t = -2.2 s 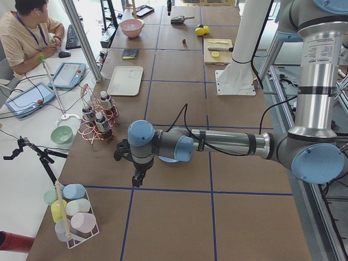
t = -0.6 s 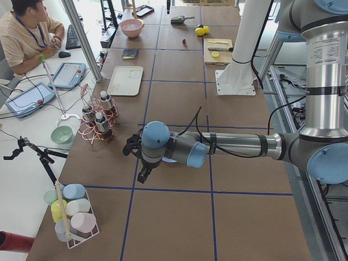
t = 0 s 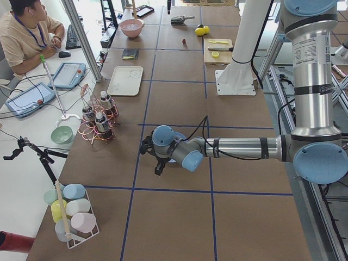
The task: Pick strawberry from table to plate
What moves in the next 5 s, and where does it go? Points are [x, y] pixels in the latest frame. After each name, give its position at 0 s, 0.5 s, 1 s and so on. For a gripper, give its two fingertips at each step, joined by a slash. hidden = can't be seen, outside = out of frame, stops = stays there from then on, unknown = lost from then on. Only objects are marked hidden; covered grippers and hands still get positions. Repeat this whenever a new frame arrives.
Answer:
blue plate: [172, 148] [172, 148] [172, 148] [172, 147] [173, 143] [179, 123] [174, 101] [172, 75] [173, 78] stops
robot's left gripper: [160, 172]/[168, 157] [165, 170]/[170, 155] [167, 170]/[172, 157] [168, 167]/[172, 159] [170, 157]/[171, 155] [173, 138]/[173, 137] [166, 107]/[166, 106] [171, 87]/[171, 86] [173, 89]/[173, 88] [173, 90]/[173, 87] [168, 89]/[168, 80]
robot's right gripper: [169, 16]/[169, 12] [169, 16]/[170, 13] [170, 17]/[170, 13] [170, 17]/[170, 13] [170, 17]/[170, 13] [170, 17]/[170, 13] [170, 17]/[170, 14] [171, 18]/[171, 16] [172, 20]/[171, 17] [174, 24]/[173, 22] [178, 38]/[178, 34]

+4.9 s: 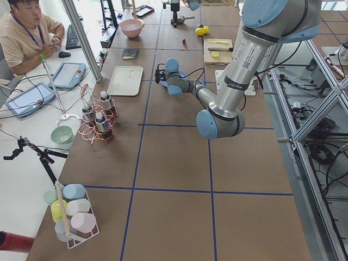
small red strawberry: [184, 41] [184, 41] [184, 41] [183, 41] [182, 43] [182, 56] [181, 68] [180, 76] [177, 77] [174, 78] [173, 79]
robot's left gripper: [169, 89]/[169, 80] [168, 89]/[168, 79] [167, 89]/[168, 79] [167, 89]/[168, 79] [165, 85]/[166, 75] [155, 87]/[157, 76] [148, 103]/[152, 92] [148, 109]/[152, 98] stops
robot's right gripper: [177, 35]/[177, 32] [182, 45]/[182, 40] [184, 46]/[184, 41] [183, 46]/[183, 44] [181, 46]/[181, 44] [179, 59]/[180, 57] [180, 77]/[182, 75] [175, 82]/[177, 80] [174, 83]/[175, 81] [172, 82]/[174, 80] [170, 81]/[174, 77]

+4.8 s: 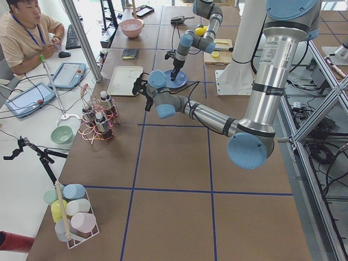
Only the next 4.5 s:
robot's left gripper: [148, 109]/[152, 97] [147, 111]/[152, 99] [141, 135]/[149, 123] [134, 163]/[145, 149] [139, 180]/[150, 163] [141, 184]/[152, 167] [145, 187]/[155, 170] [144, 188]/[155, 171] [149, 191]/[158, 172] [154, 192]/[161, 172]
robot's right gripper: [171, 82]/[173, 79] [167, 72]/[171, 67] [165, 39]/[168, 35] [167, 17]/[167, 13] [170, 11]/[169, 7] stops

